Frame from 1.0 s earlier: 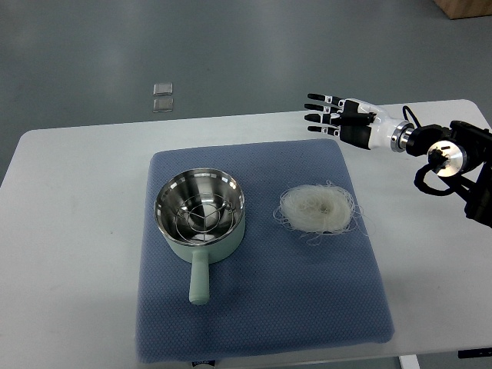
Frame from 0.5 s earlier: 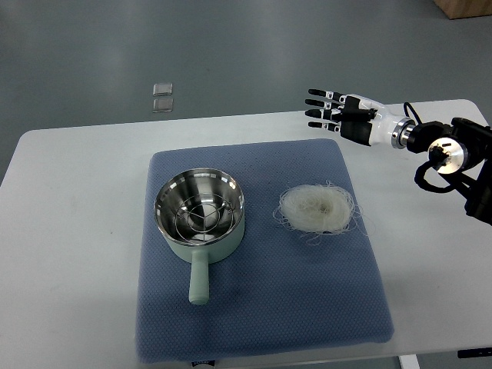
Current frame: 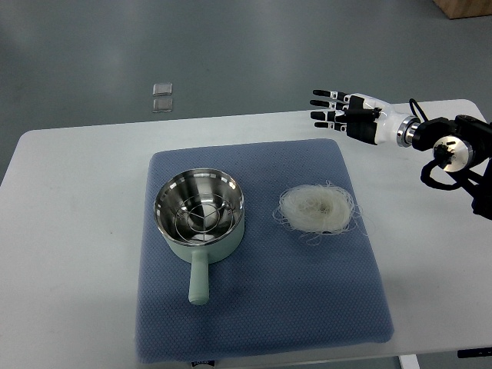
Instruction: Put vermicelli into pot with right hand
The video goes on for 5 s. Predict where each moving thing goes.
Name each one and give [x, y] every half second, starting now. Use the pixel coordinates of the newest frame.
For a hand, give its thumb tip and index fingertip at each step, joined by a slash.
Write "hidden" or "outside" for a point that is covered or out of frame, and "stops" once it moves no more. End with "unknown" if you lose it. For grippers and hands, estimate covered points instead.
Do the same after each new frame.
white vermicelli bundle: [317, 209] [317, 209] [317, 209] [317, 209] [317, 209] [317, 211] [312, 197] [304, 159] [231, 140] [181, 192] [183, 211]
black and white robot hand: [333, 118]/[313, 92] [316, 123]/[313, 89] [324, 158]/[296, 111] [340, 203]/[298, 165] [333, 221]/[288, 184] [326, 225]/[290, 190] [318, 209]/[290, 176] [307, 163]/[282, 130] [236, 142]/[205, 104] [190, 188]/[153, 163] [200, 185]/[141, 139]

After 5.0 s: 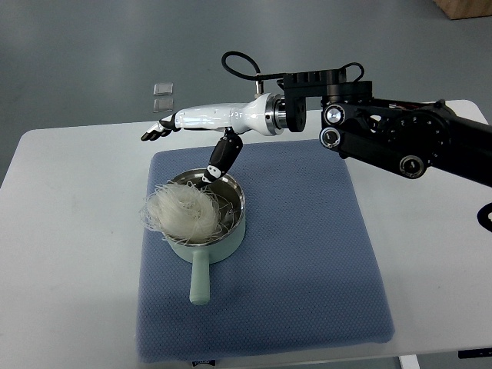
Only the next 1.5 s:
black and white robot hand: [200, 185]/[141, 139] [234, 139]/[213, 86] [301, 117]/[282, 91] [314, 118]/[298, 96]

